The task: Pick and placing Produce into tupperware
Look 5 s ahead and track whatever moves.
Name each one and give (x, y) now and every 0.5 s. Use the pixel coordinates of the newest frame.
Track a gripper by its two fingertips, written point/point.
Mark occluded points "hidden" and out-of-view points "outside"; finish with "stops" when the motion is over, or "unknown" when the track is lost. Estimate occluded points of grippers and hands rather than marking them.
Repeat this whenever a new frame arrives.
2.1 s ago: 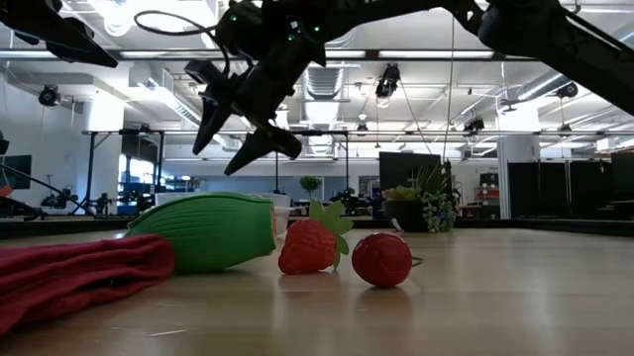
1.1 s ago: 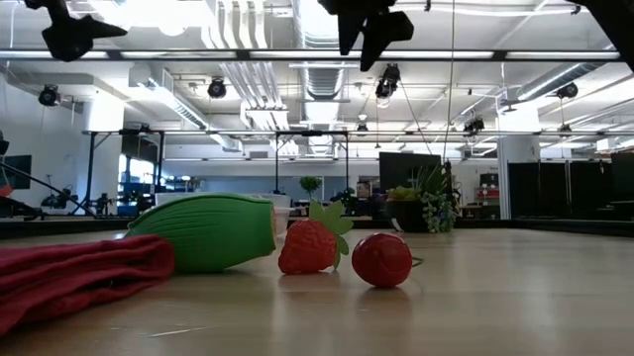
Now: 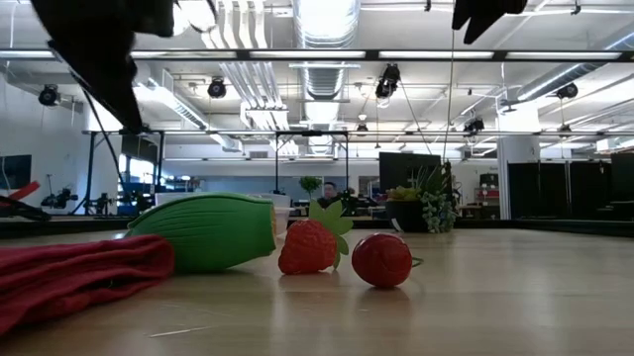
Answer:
robot's left gripper: (138, 140)/(139, 131) (137, 129)/(135, 106) (112, 161)/(119, 123) (108, 160)/(110, 136) (130, 184)/(126, 164) (136, 235)/(129, 234) (144, 252)/(147, 253) (152, 252)/(155, 253) (158, 239)/(160, 238) (187, 134)/(191, 130) (198, 187)/(209, 186)
robot's right gripper: (456, 32)/(466, 44) (465, 35)/(475, 48) (488, 24)/(494, 37) (488, 48)/(498, 57) (483, 53)/(495, 62) stops

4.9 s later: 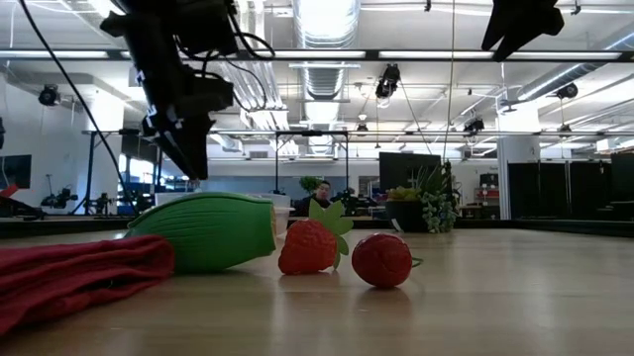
green toy pea pod: hidden hidden hidden hidden hidden (173, 199) (213, 141) hidden hidden hidden hidden
robot's left gripper: (196, 184)/(205, 183) (194, 124)/(186, 100) (199, 167)/(158, 177) (217, 203)/(169, 215) (212, 244)/(172, 250) (201, 232)/(184, 234) (233, 143)/(223, 144) (228, 194)/(218, 201) (256, 37)/outside outside (267, 91)/(274, 39)
robot's right gripper: (484, 52)/(495, 62) (486, 53)/(497, 63) (488, 53)/(498, 63) (488, 52)/(498, 63) (488, 52)/(498, 63) (488, 53)/(498, 63) (489, 53)/(498, 63) (492, 54)/(502, 64) (497, 56)/(505, 66) (500, 55)/(505, 64) (512, 47)/(515, 57)

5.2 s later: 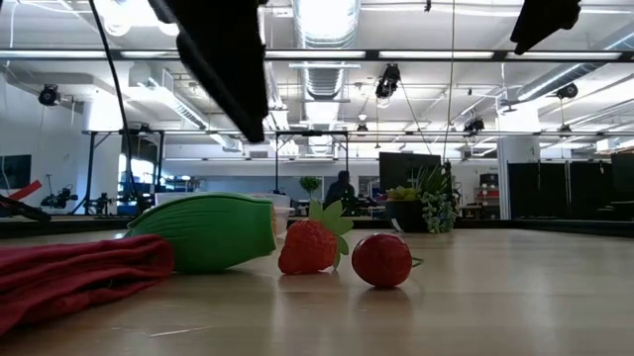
green toy corn cob: (201, 232) (201, 232) (202, 232) (207, 220) (190, 94) (214, 141) (210, 176) (206, 210) stops
robot's left gripper: (264, 134)/(270, 104) (244, 195)/(234, 183) (230, 240)/(220, 248) (228, 247)/(217, 259) (199, 121)/(191, 117) (209, 155)/(217, 154) (201, 187)/(210, 188) (304, 116)/(299, 113) (344, 182)/(329, 192) (350, 207)/(338, 215) (345, 227)/(332, 235)
robot's right gripper: (513, 44)/(517, 55) (513, 44)/(517, 55) (510, 45)/(515, 55) (510, 45)/(516, 55) (509, 45)/(516, 56) (504, 49)/(513, 58) (504, 49)/(513, 58) (506, 49)/(515, 58) (507, 49)/(517, 59) (510, 60)/(521, 68) (511, 63)/(522, 71)

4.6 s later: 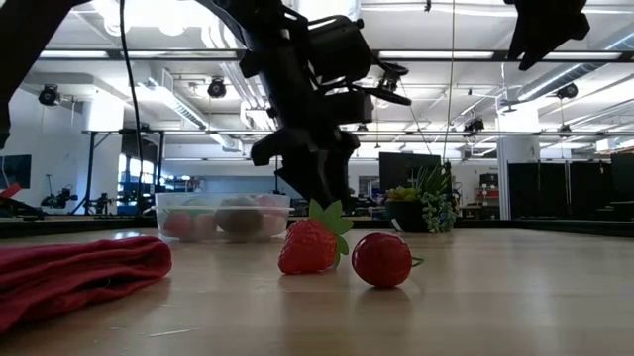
robot's left gripper: (350, 208)/(338, 216) (344, 230)/(331, 239) (342, 229)/(334, 235) (340, 233)/(332, 237) (340, 233)/(333, 237) (341, 205)/(338, 207) (234, 148)/(236, 147) (211, 165)/(219, 158) (262, 96)/(261, 55) (287, 109)/(314, 64) (291, 154)/(326, 125)
robot's right gripper: (511, 62)/(522, 70) (511, 63)/(522, 72) (511, 63)/(521, 71) (510, 63)/(520, 71) (509, 63)/(520, 71) (509, 63)/(520, 71) (509, 63)/(519, 71) (509, 63)/(519, 71) (509, 63)/(519, 71) (512, 63)/(520, 71) (523, 67)/(529, 74)

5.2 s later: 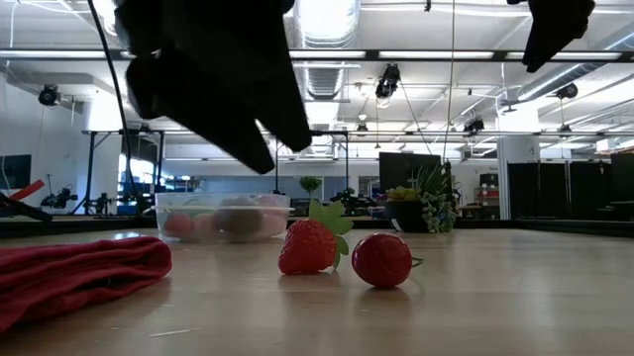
toy strawberry: (314, 242) (314, 242) (314, 242) (314, 242) (312, 243) (313, 243) (291, 200) (236, 148) (189, 219) stops
robot's left gripper: (283, 158)/(318, 129) (278, 185)/(318, 160) (289, 219)/(331, 198) (306, 255)/(350, 244) (317, 251)/(357, 245) (318, 261)/(346, 257) (301, 240)/(323, 237) (230, 144)/(244, 144) (204, 179)/(228, 179) (335, 118)/(356, 69) (406, 151)/(468, 93)
robot's right gripper: (526, 67)/(530, 73) (533, 54)/(532, 61) (525, 51)/(526, 59) (518, 58)/(519, 64) (515, 60)/(517, 66) (516, 60)/(517, 67) (516, 60)/(517, 67) (516, 61)/(517, 67) (518, 60)/(520, 66) (519, 59)/(520, 66) (524, 61)/(525, 67)

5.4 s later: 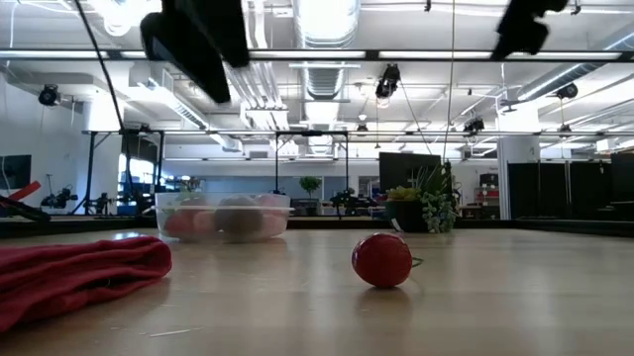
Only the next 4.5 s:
red toy cherry: (382, 260) (382, 260) (382, 260) (382, 260) (382, 260) (382, 260) (382, 260) (381, 259) (379, 257) (371, 254)
robot's left gripper: (229, 108)/(246, 73) (132, 22)/outside (108, 26)/outside (107, 44)/(90, 5) (109, 49)/(91, 11) stops
robot's right gripper: (503, 39)/(498, 61) (490, 10)/(473, 54) (440, 63)/(428, 101) (445, 180)/(424, 193) (410, 241)/(387, 229) (397, 240)/(380, 229) (410, 275)/(390, 258) (394, 269)/(380, 254) (393, 278)/(384, 266) (369, 270)/(365, 261)

